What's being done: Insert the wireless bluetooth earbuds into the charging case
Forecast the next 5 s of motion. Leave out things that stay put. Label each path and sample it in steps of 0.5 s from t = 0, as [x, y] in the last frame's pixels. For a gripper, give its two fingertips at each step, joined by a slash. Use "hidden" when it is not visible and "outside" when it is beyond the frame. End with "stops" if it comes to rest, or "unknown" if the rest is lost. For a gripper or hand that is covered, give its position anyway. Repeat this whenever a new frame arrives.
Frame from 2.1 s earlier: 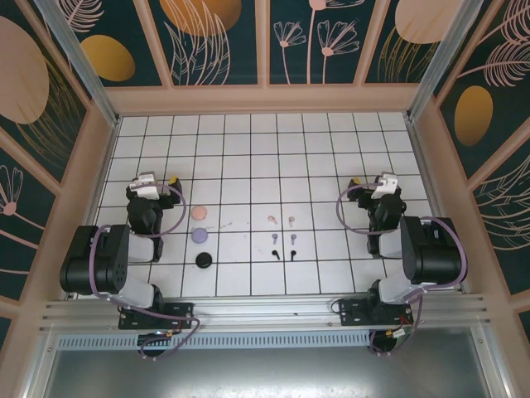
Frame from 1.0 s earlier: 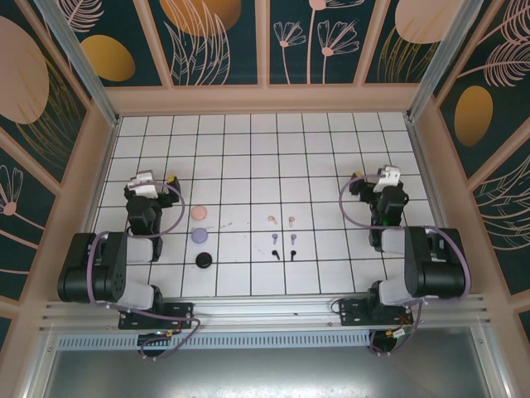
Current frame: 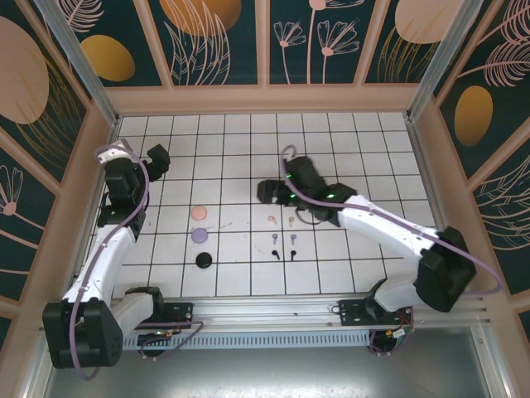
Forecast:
black round charging case: [204, 260] [204, 260] hidden hidden hidden hidden hidden hidden hidden hidden [267, 167]
robot's left gripper: [131, 163]/[157, 148] [127, 168]/[151, 150] [117, 164]/[140, 144] [115, 164]/[138, 145] [115, 164]/[138, 144] [115, 163]/[138, 144] [115, 163]/[138, 143] [120, 163]/[142, 143] [135, 152]/[153, 133] [175, 160]/[192, 147] [216, 178]/[232, 171]
robot's right gripper: [263, 190]/[288, 190] [201, 241]/[227, 232] [194, 255]/[218, 245] [194, 261]/[217, 252] [196, 261]/[215, 254] [196, 262]/[215, 254] [197, 262]/[212, 256] [202, 260]/[215, 255] [228, 218]/[242, 215] [257, 170]/[270, 171] [264, 160]/[276, 164]

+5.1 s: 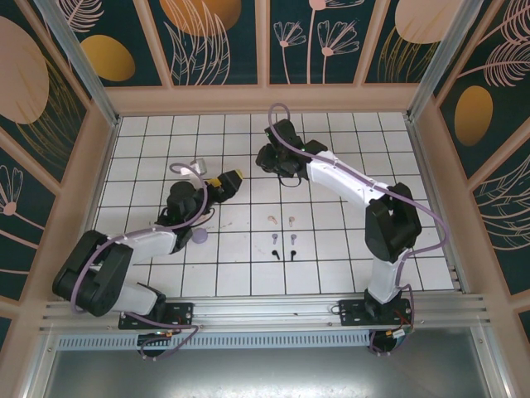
robot's left gripper: [223, 178]/[239, 172] [229, 171]/[246, 165] [237, 164]/[251, 163] [247, 167]/[256, 168] [256, 171]/[263, 172] [261, 168]/[266, 169] stops
robot's right gripper: [263, 160]/[275, 165] [270, 154]/[282, 160] [270, 156]/[280, 164] [267, 158]/[277, 166] [263, 159]/[272, 168] [261, 160]/[270, 169] [260, 159]/[269, 168] [260, 157]/[269, 166] [261, 155]/[270, 165] [262, 138]/[278, 157] [282, 131]/[298, 149]

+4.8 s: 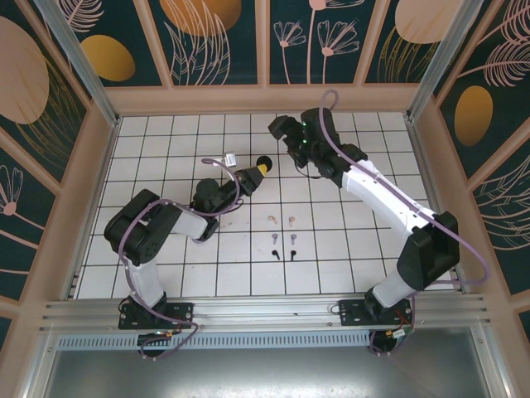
black round charging case: [264, 163] [272, 162] [282, 169] [287, 173] [288, 174] [288, 174] stops
robot's left gripper: [263, 167]/[265, 167] [269, 165]/[272, 165] [280, 173]/[282, 174] [285, 175]/[286, 177] stops
robot's right gripper: [274, 128]/[289, 147] [298, 140]/[316, 154] [300, 164]/[318, 164] [292, 175]/[307, 172] [294, 176]/[309, 174] [299, 176]/[313, 176] [307, 176]/[322, 178] [304, 176]/[315, 176] [296, 174]/[306, 174] [296, 173]/[304, 173] [292, 172]/[299, 171]

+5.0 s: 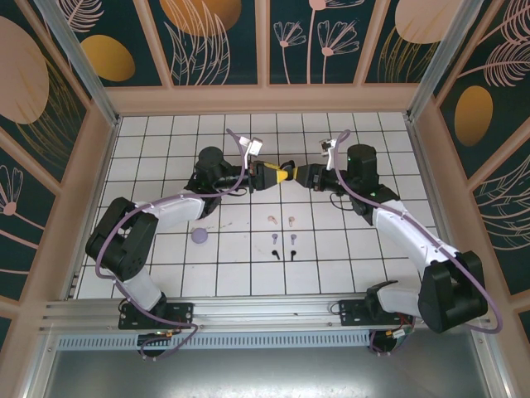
black round charging case: [287, 170] [287, 169] [287, 168] [288, 164] [289, 159] [290, 162] [278, 169] [276, 168] [275, 168] [268, 161] [252, 146]
robot's left gripper: [286, 173]/[286, 174] [285, 171]/[286, 173] [286, 171]/[286, 172] [282, 167]/[287, 172] [267, 150]/[275, 158] [270, 163]/[276, 172] [272, 167]/[275, 175] [273, 168]/[276, 173] [274, 170]/[275, 173] [268, 170]/[269, 172] [251, 148]/[254, 151]
robot's right gripper: [292, 171]/[299, 171] [293, 170]/[293, 170] [293, 170]/[294, 170] [296, 167]/[296, 167] [297, 158]/[297, 158] [298, 161]/[298, 161] [286, 167]/[286, 167] [283, 166]/[283, 166] [283, 166]/[283, 166] [282, 160]/[298, 150] [283, 178]/[301, 175]

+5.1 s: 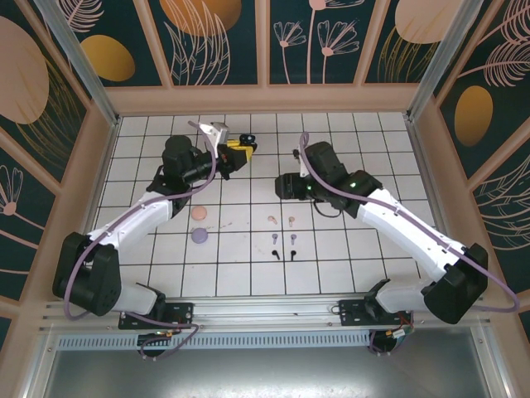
black round charging case: [248, 143] [228, 140] [219, 146] [211, 144] [211, 145] [213, 146] [215, 147] [217, 148] stops
robot's left gripper: [247, 146]/[250, 148] [228, 143]/[232, 145] [220, 148]/[224, 151] [212, 148]/[217, 150] [211, 147]/[216, 150] [213, 149]/[218, 151] [216, 150]/[220, 152] [217, 151]/[222, 153] stops
robot's right gripper: [280, 186]/[298, 184] [268, 228]/[287, 226] [264, 243]/[283, 242] [263, 252]/[282, 250] [266, 253]/[284, 251] [266, 250]/[282, 249] [265, 248]/[279, 246] [270, 251]/[283, 249] stops

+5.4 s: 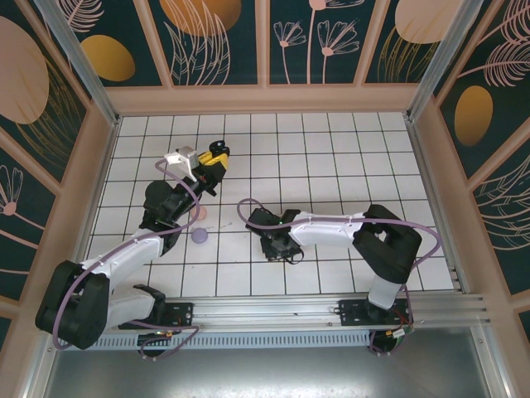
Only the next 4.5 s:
black round charging case: [219, 150] [219, 150] [221, 151] [231, 154] [241, 158] [251, 150] stops
robot's left gripper: [220, 153]/[224, 155] [220, 153]/[224, 155] [220, 153]/[224, 155] [223, 155]/[227, 158] [241, 160]/[245, 165] [250, 153]/[255, 158] stops
robot's right gripper: [274, 253]/[281, 252] [275, 252]/[279, 252] [273, 246]/[276, 245] [276, 198]/[279, 198] [272, 146]/[276, 145] [263, 137]/[267, 135] [256, 143]/[260, 141] stops

